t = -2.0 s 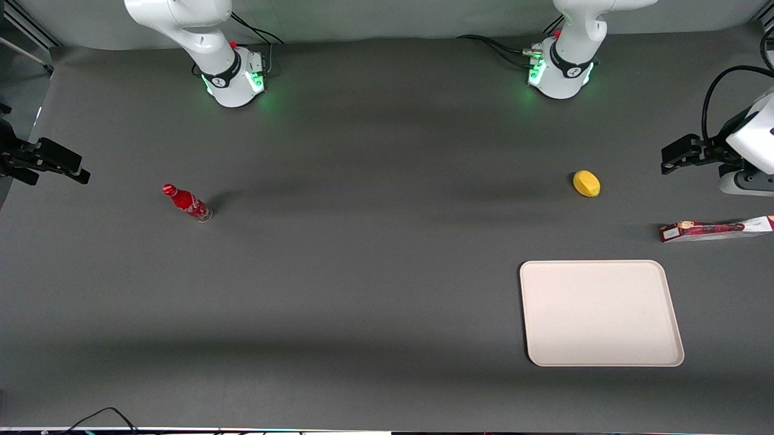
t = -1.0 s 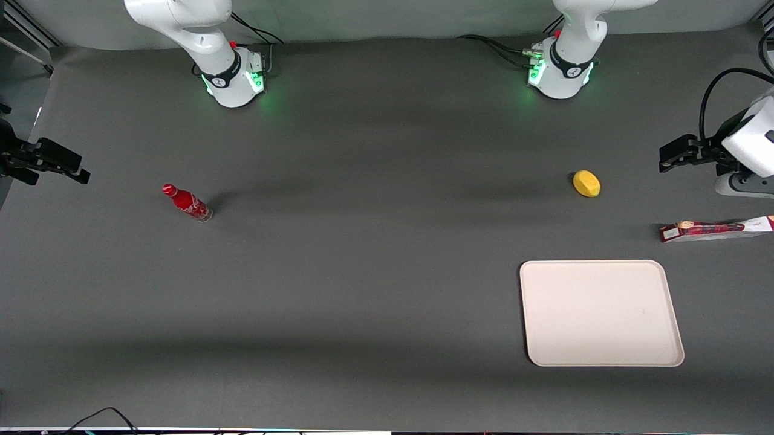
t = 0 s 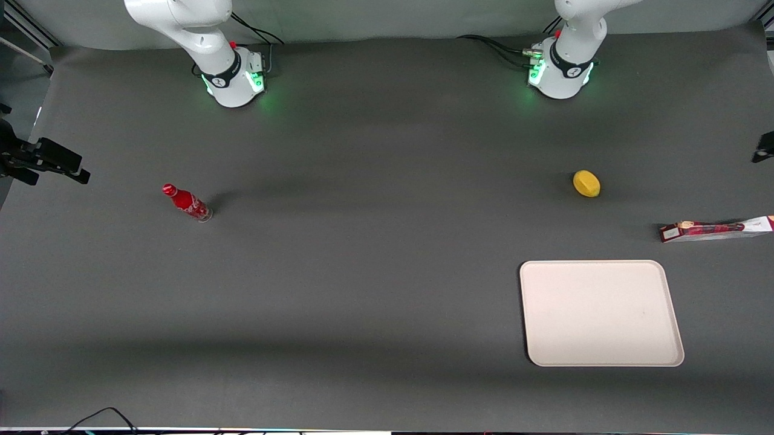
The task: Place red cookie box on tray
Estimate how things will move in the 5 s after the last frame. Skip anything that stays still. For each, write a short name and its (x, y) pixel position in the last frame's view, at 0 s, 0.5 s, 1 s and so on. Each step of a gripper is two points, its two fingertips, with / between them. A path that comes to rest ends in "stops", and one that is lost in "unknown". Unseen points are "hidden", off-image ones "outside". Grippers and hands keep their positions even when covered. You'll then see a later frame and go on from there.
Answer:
red cookie box: (718, 230) (718, 230) (718, 230) (718, 230) (718, 230) (717, 228) (720, 226) (739, 228) (757, 216) (705, 233) (676, 266)
gripper: (753, 159)/outside (770, 182)/outside (746, 205)/(760, 240) (724, 207)/(732, 239) (717, 206)/(723, 238) (716, 210)/(721, 238) (712, 225)/(713, 228) (740, 228)/(741, 231) (771, 207)/(773, 210) (704, 218)/(707, 219) (674, 266)/(677, 266)

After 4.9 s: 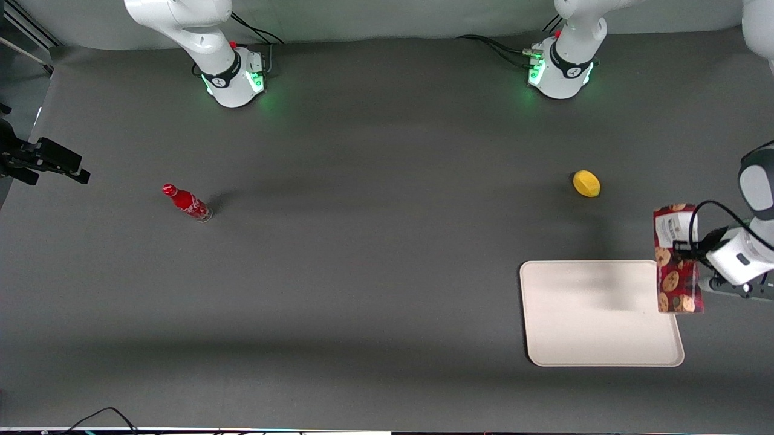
red cookie box: (678, 259) (667, 294) (658, 304) (661, 305) stops
gripper: (674, 256)/(677, 256) (663, 293)/(665, 294) (654, 303)/(656, 303) (656, 303)/(659, 303) (657, 304)/(664, 305) (653, 302)/(687, 306) (671, 256)/(713, 263) (672, 207)/(719, 213) (653, 157)/(703, 160) (659, 178)/(710, 181) (651, 180)/(702, 185)

